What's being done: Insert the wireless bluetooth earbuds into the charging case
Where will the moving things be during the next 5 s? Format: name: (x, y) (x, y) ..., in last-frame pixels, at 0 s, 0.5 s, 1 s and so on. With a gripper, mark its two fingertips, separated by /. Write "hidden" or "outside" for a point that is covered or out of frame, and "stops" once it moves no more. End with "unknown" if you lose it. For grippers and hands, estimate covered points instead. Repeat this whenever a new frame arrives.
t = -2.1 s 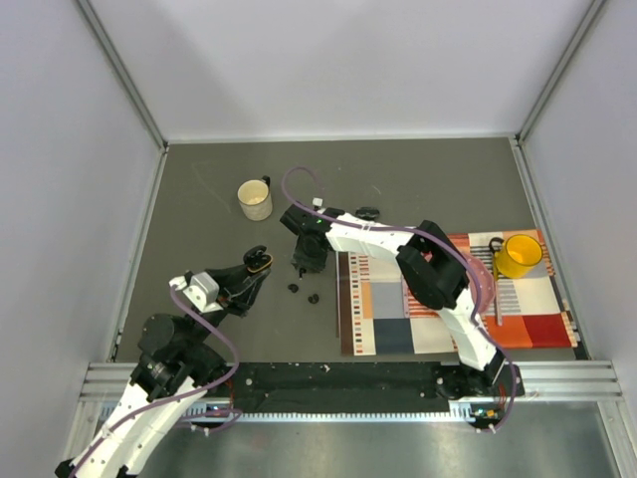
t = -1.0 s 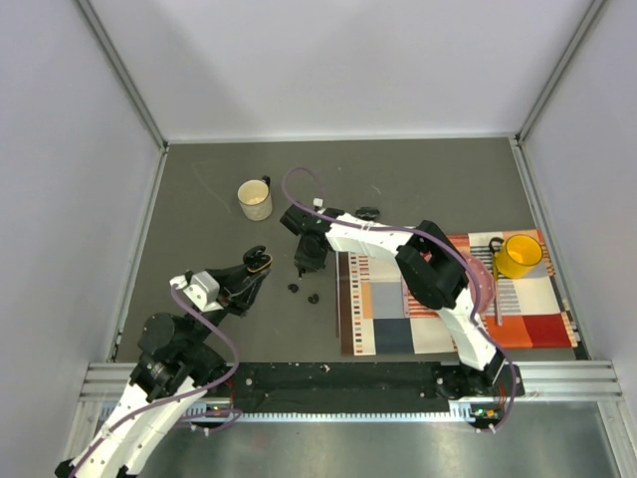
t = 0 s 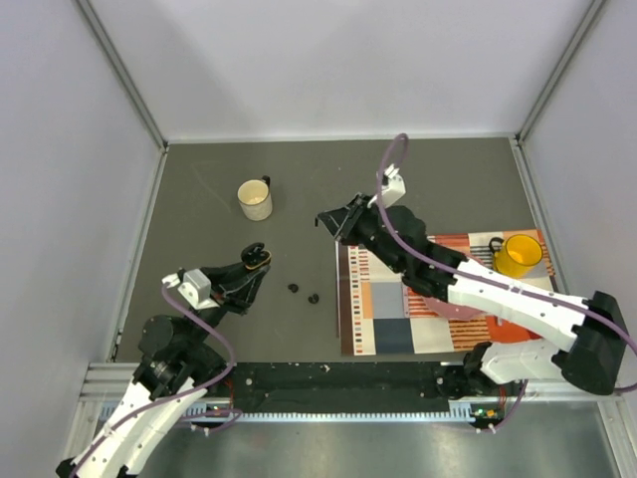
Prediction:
black stemmed earbud: (317, 221) (289, 228) (260, 260) (254, 264) (252, 263) (252, 263) (253, 263) (253, 263) (253, 263) hidden hidden
robot's right gripper: (321, 214)/(323, 214) (294, 219)/(296, 217) (263, 254)/(264, 251) (256, 259)/(258, 256) (253, 257)/(255, 254) (253, 259)/(255, 256) (255, 258)/(257, 255) (254, 258)/(256, 255) (254, 257)/(257, 252) (253, 255)/(258, 248) (253, 255)/(265, 238)

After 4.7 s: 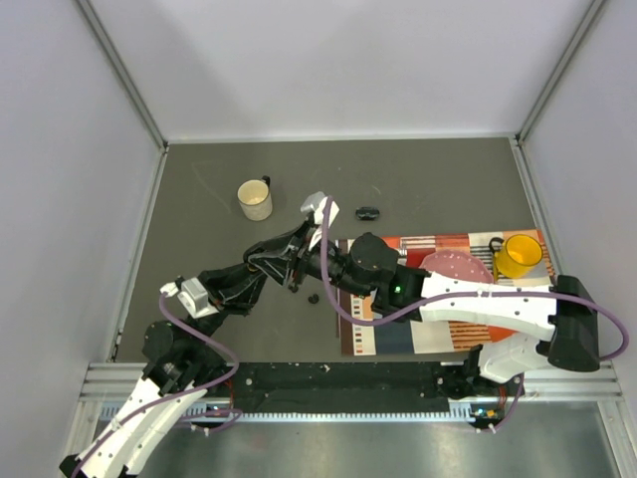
black gold-rimmed charging case: (257, 257) (258, 257) (260, 257) (259, 257) (253, 257) (256, 261) (281, 262) (294, 260) (296, 259) (298, 253) (302, 240)
black stemmed earbud: hidden hidden (257, 264) (256, 264) (250, 264) (253, 268) (277, 267) (290, 265) hidden hidden hidden
robot's left gripper: (264, 257)/(270, 264) (265, 258)/(271, 264) (265, 258)/(272, 265) (265, 258)/(271, 264) (260, 258)/(266, 266) (258, 261)/(264, 269) (287, 266)/(291, 275) (303, 262)/(307, 271) (301, 260)/(305, 269) (297, 248)/(302, 254) (307, 241)/(311, 243)
robot's right gripper: (251, 255)/(259, 244) (254, 255)/(272, 232) (275, 228)/(308, 205) (311, 220)/(337, 209) (347, 221)/(363, 210) (321, 206)/(346, 203) (306, 215)/(333, 211) (291, 224)/(318, 216) (286, 240)/(312, 230) (323, 227)/(357, 224) (352, 227)/(385, 229)

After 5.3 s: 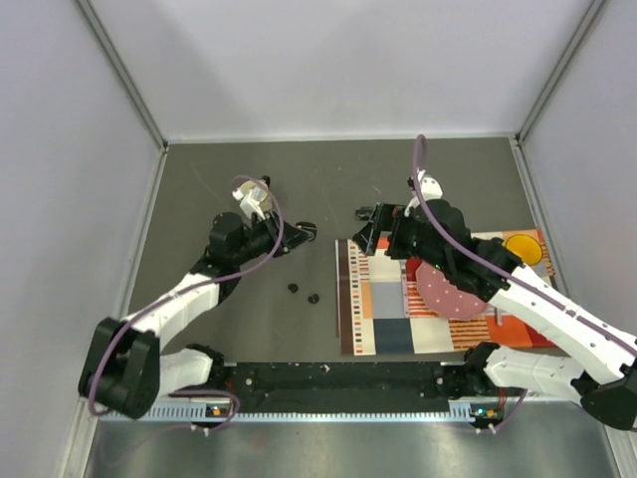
black gold-rimmed charging case: (306, 231) (318, 235) (314, 244) stops
robot's left gripper: (308, 236)/(312, 235) (321, 239)/(325, 236) (317, 247)/(321, 244) (313, 249)/(321, 242) (304, 250)/(316, 242) (287, 246)/(302, 239) (262, 246)/(280, 244) (237, 260)/(259, 256) (239, 264)/(263, 260) (238, 265)/(263, 261) (245, 264)/(269, 261)
robot's right gripper: (356, 236)/(388, 237) (357, 245)/(389, 245) (358, 246)/(390, 245) (358, 246)/(391, 245) (359, 245)/(391, 244) (365, 238)/(399, 240) (369, 211)/(393, 233) (363, 196)/(374, 221) (368, 198)/(373, 221) stops

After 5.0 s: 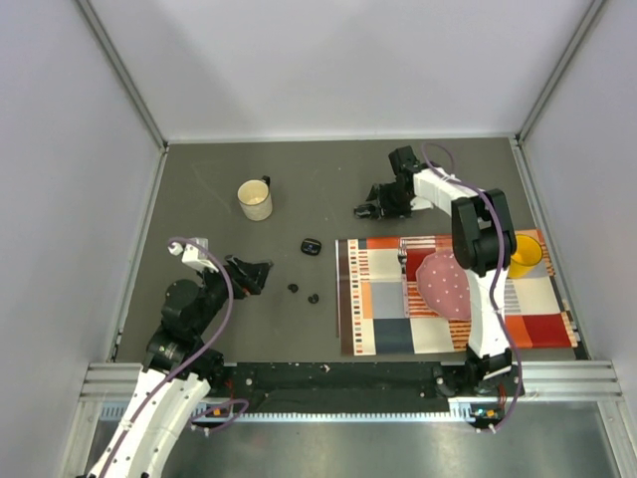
black oval charging case: (365, 210) (369, 205) (373, 200) (363, 217) (358, 228) (356, 230) (354, 232) (353, 232) (348, 231) (312, 238) (309, 254)
robot's left gripper: (245, 264)/(270, 262) (248, 261)/(271, 259) (248, 262)/(269, 258) (266, 257)/(286, 260) (299, 244)/(321, 260) (320, 233)/(346, 251) (334, 223)/(358, 239) (352, 225)/(358, 229) (346, 226)/(352, 230) (294, 231)/(300, 238) (312, 251)/(314, 260)
robot's right gripper: (369, 204)/(372, 218) (369, 207)/(371, 216) (376, 195)/(380, 205) (365, 212)/(368, 221) (366, 219)/(367, 229) (363, 222)/(363, 233) (360, 225)/(361, 236) (362, 223)/(361, 233) (355, 215)/(357, 233) (350, 234)/(359, 233) (337, 268)/(342, 253)

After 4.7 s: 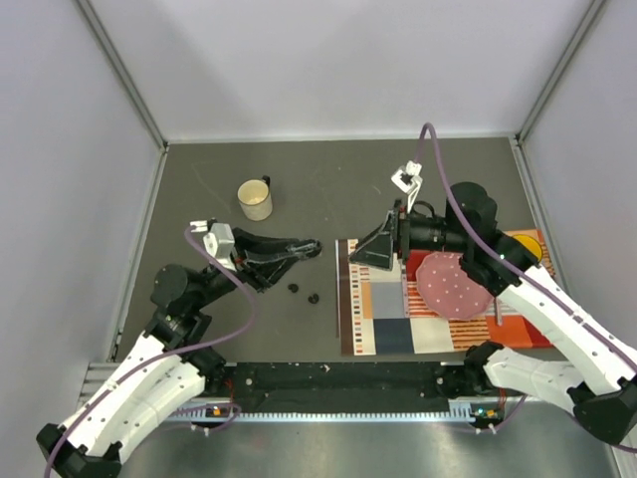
black oval charging case: (304, 248) (314, 259) (309, 257) (305, 253) (304, 250) stops
robot's left gripper: (300, 243)/(304, 251) (311, 253)/(313, 261) (305, 251)/(308, 260) (302, 247)/(306, 256) (300, 242)/(304, 251) (300, 241)/(305, 250) (299, 240)/(305, 249) (294, 231)/(309, 259) (296, 234)/(310, 257) (299, 234)/(311, 253) (302, 236)/(311, 252)
robot's right gripper: (348, 257)/(356, 246) (330, 257)/(339, 245) (317, 237)/(324, 247) (315, 241)/(322, 256) (310, 246)/(316, 262) (309, 241)/(311, 251) stops

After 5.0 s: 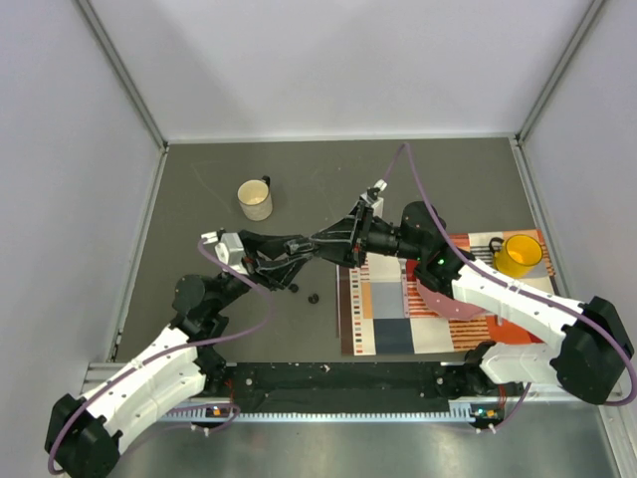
black oval charging case: (301, 246) (301, 246) (300, 246) (296, 248) (296, 251) (300, 256) (303, 259) (304, 263) (293, 266) (278, 267) (273, 268)
robot's left gripper: (302, 236)/(311, 251) (304, 237)/(311, 250) (306, 241)/(311, 249) (299, 240)/(304, 249) (305, 248)/(308, 257) (309, 252)/(311, 262) (311, 256)/(313, 266) (312, 264)/(313, 274) (304, 267)/(306, 276) (284, 267)/(288, 277) (280, 268)/(284, 277)
robot's right gripper: (310, 240)/(311, 250) (309, 241)/(311, 250) (310, 239)/(312, 247) (324, 230)/(336, 238) (319, 242)/(338, 230) (310, 259)/(331, 243) (310, 258)/(332, 243) (309, 249)/(333, 236) (326, 219)/(350, 210) (338, 244)/(358, 245) (330, 287)/(341, 290)

